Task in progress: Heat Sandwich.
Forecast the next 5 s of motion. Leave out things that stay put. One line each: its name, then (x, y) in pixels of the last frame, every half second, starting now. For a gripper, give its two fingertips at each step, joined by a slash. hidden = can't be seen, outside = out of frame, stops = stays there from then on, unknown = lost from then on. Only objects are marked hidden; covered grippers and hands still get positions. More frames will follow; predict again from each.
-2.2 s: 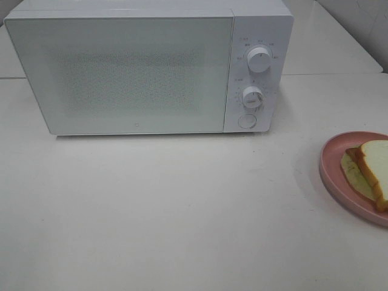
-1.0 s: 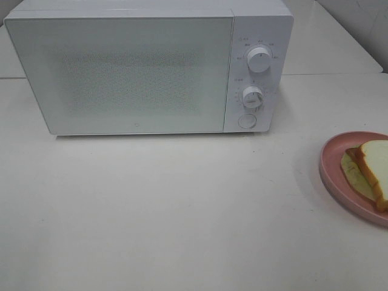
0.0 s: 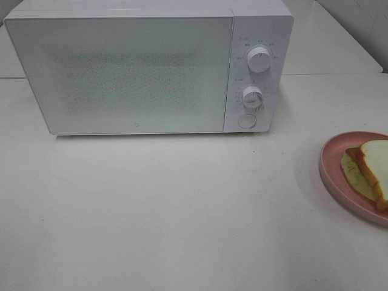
black robot gripper: outside (384, 74)/(387, 70) (341, 85)/(344, 81) (297, 96)/(301, 92) (285, 104)/(289, 100) (280, 112)/(284, 108) (276, 120)/(280, 116) (279, 133)/(282, 134) (271, 149)/(272, 155) (260, 148)/(261, 154) (248, 131)/(249, 137)

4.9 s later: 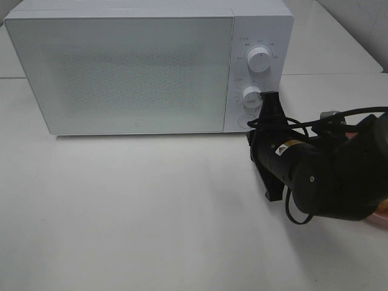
white microwave door: (126, 76) (126, 76) (126, 76) (126, 76) (125, 80) (114, 101) (82, 126) (65, 137) stops
black robot gripper: (249, 133)/(250, 139) (247, 123)/(248, 129) (245, 116)/(247, 121) (247, 118)/(248, 123) (246, 118)/(247, 122) (244, 118)/(245, 122) (244, 118)/(245, 122) (244, 117)/(245, 122) (241, 123)/(243, 128) (239, 131)/(240, 136) (246, 151)/(248, 151)

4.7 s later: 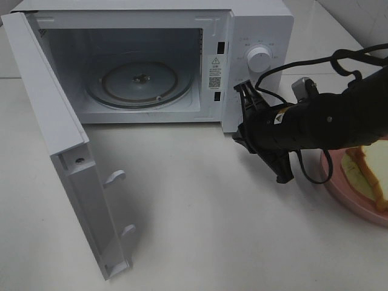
black robot gripper: (235, 135)/(236, 139) (254, 162)/(256, 160) (286, 185)/(290, 176) (300, 191)/(319, 172) (295, 183)/(333, 156) (314, 178)/(356, 150) (313, 192)/(357, 167) (309, 208)/(352, 185) (320, 203)/(345, 190) (330, 197)/(338, 190) (332, 197)/(339, 190)

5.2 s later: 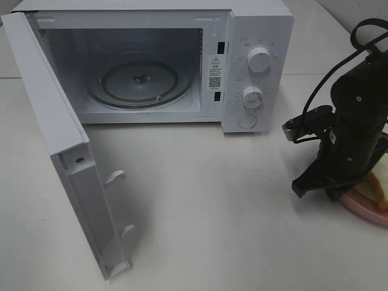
pink plate with sandwich: (381, 176) (382, 173) (384, 170) (386, 167) (379, 162) (356, 159) (320, 157) (283, 156) (249, 155) (226, 154) (220, 145)
black robot gripper: (333, 198)/(340, 190) (341, 199)/(348, 191) (349, 200)/(355, 192) (358, 202)/(363, 193) (356, 202)/(360, 193) (344, 202)/(347, 193) (319, 202)/(322, 192) (293, 202)/(295, 192) (269, 204)/(271, 193) (259, 201)/(261, 190) (256, 184)/(258, 174)

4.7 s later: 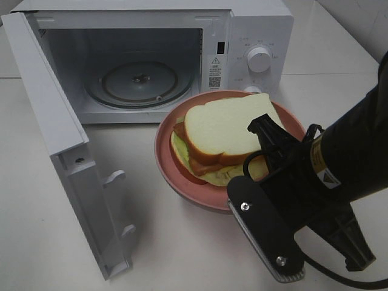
pink plate with sandwich: (230, 149) (212, 142) (194, 135) (176, 129) (158, 115) (146, 107) (137, 99) (128, 90) (127, 79) (137, 76) (139, 75)
black robot gripper: (266, 190)/(268, 179) (249, 179)/(251, 170) (232, 169)/(234, 160) (215, 159)/(216, 150) (193, 141)/(195, 133) (179, 130)/(180, 122) (167, 121)/(168, 113) (155, 111)/(157, 103) (150, 99)/(151, 92) (154, 97)/(155, 90) (154, 95)/(155, 89)

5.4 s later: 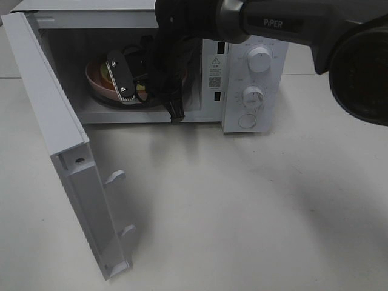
black robot gripper: (152, 98)/(153, 91) (152, 105)/(156, 82) (150, 107)/(156, 74) (151, 110)/(158, 74) (162, 117)/(168, 80) (179, 133)/(186, 94) (205, 145)/(213, 106) (238, 158)/(252, 124) (291, 173)/(316, 152) (332, 183)/(359, 166) outside

